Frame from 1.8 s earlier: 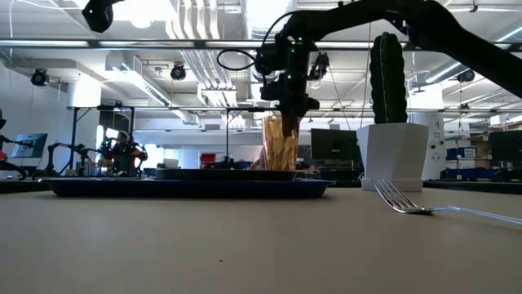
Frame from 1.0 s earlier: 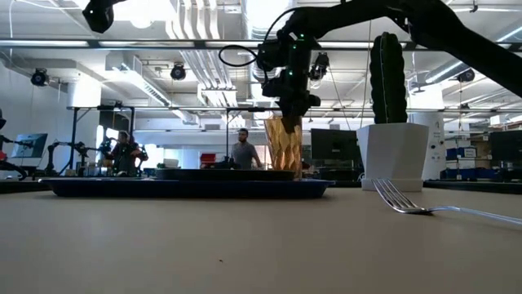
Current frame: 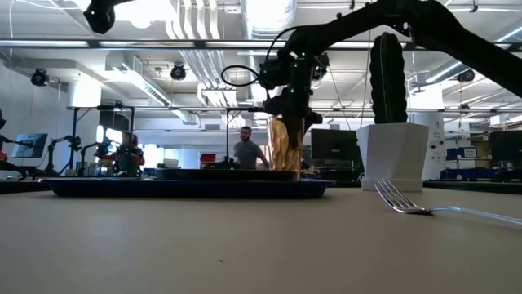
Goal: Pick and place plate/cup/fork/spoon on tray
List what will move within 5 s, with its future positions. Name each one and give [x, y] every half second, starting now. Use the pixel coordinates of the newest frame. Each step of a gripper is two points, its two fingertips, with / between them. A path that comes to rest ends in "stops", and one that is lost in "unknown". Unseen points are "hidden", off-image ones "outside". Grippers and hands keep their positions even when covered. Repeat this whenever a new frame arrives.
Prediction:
robot's left gripper: outside [157, 2]/outside [158, 4]/outside [158, 4]/outside [158, 4]/outside [154, 6]/outside outside outside outside outside outside
robot's right gripper: [287, 147]/[288, 147] [285, 146]/[289, 146] [282, 129]/[288, 130] [280, 64]/[285, 70] outside outside [385, 81]/[401, 91] [518, 130]/outside [448, 242]/[488, 250] [384, 160]/[418, 176] [435, 184]/[467, 191]

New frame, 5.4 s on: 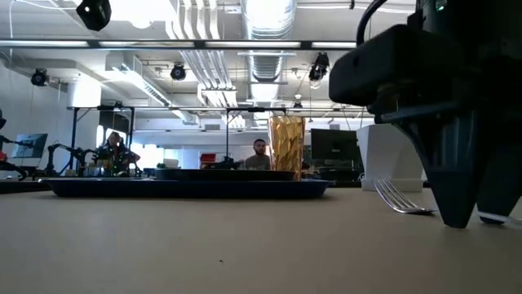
metal fork: [450, 207] [432, 210] [320, 170] [190, 83] [157, 79] [99, 117] [107, 158] [112, 193] [111, 202] stops
robot's left gripper: outside outside outside outside outside outside outside outside outside outside [89, 33]/[85, 23]
robot's right gripper: [447, 239]/[480, 241] [436, 245]/[438, 246] [284, 165]/[285, 165] [176, 48]/[177, 48] [178, 65]/[178, 65] [83, 72]/[84, 73] [96, 162]/[97, 162] [103, 181]/[104, 181] [97, 183]/[102, 185] [92, 98]/[106, 109] outside

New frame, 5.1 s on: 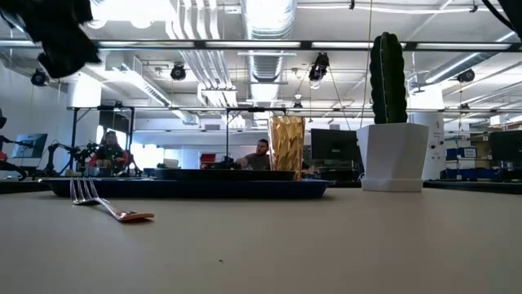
dark blue tray: [187, 188] [187, 188] [187, 188] [187, 188] [188, 188] [200, 188] [200, 188] [197, 188] [191, 188] stops
robot's left gripper: [99, 64]/[97, 57] [111, 144]/[114, 140] [129, 165]/[129, 165] [138, 166]/[138, 166] [126, 188]/[126, 188] [146, 175]/[146, 175] [149, 171]/[149, 171] [158, 182]/[158, 182] [124, 172]/[124, 172] [109, 153]/[109, 153] [106, 176]/[106, 176]

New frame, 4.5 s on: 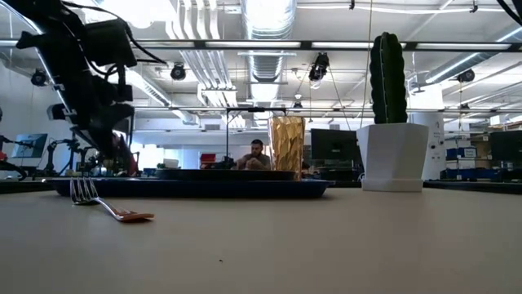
dark blue tray: [188, 188] [188, 188] [188, 188] [188, 188] [188, 188] [190, 188] [200, 188] stops
black plate: [226, 176] [226, 176] [226, 176] [226, 176] [226, 176] [228, 176] [236, 176] [239, 176] stops
robot's left gripper: [110, 153]/[110, 153] [106, 175]/[106, 175] [130, 180]/[130, 180] [147, 159]/[147, 159] [138, 167]/[140, 167] [128, 175]/[143, 173] [141, 184]/[149, 182] [146, 160]/[146, 160] [154, 161]/[156, 160] [143, 185]/[157, 180] [164, 182]/[168, 180]

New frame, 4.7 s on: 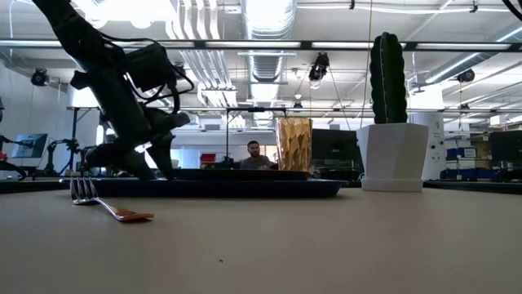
dark blue tray: [204, 188] [204, 188] [204, 188] [197, 188] [189, 188] stops
robot's left gripper: [158, 184]/[171, 178] [165, 182]/[167, 181] [169, 180]/[170, 179] [155, 189]/[155, 189] [143, 170]/[143, 170] [146, 161]/[146, 161] [134, 89]/[134, 89] [109, 82]/[109, 82] stops
robot's right gripper: outside outside outside outside outside outside outside/[224, 5] [157, 38]/[162, 43] [165, 83]/[165, 84] [179, 124]/[179, 124] [160, 107]/[160, 107]

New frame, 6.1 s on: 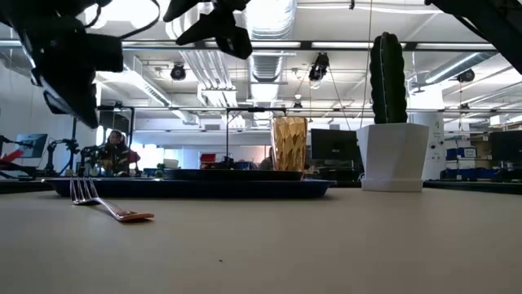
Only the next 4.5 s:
metal fork: [110, 205] [110, 205] [110, 205] [110, 205] [110, 205] [120, 208] [128, 205] [105, 160] [115, 143] [122, 133]
robot's left gripper: [95, 121]/[95, 121] [84, 143]/[83, 141] [92, 172]/[91, 162] [83, 167]/[88, 159] [77, 179]/[81, 172] [90, 191]/[95, 181] [108, 175]/[109, 174] [86, 116]/[86, 116] [109, 77]/[109, 77] [125, 106]/[125, 106]
robot's right gripper: [170, 12]/[179, 32] [181, 11]/[187, 30] [189, 8]/[194, 29] [189, 7]/[194, 28] [187, 5]/[192, 26] [187, 3]/[192, 24] [188, 4]/[193, 25] [192, 7]/[196, 28] stops

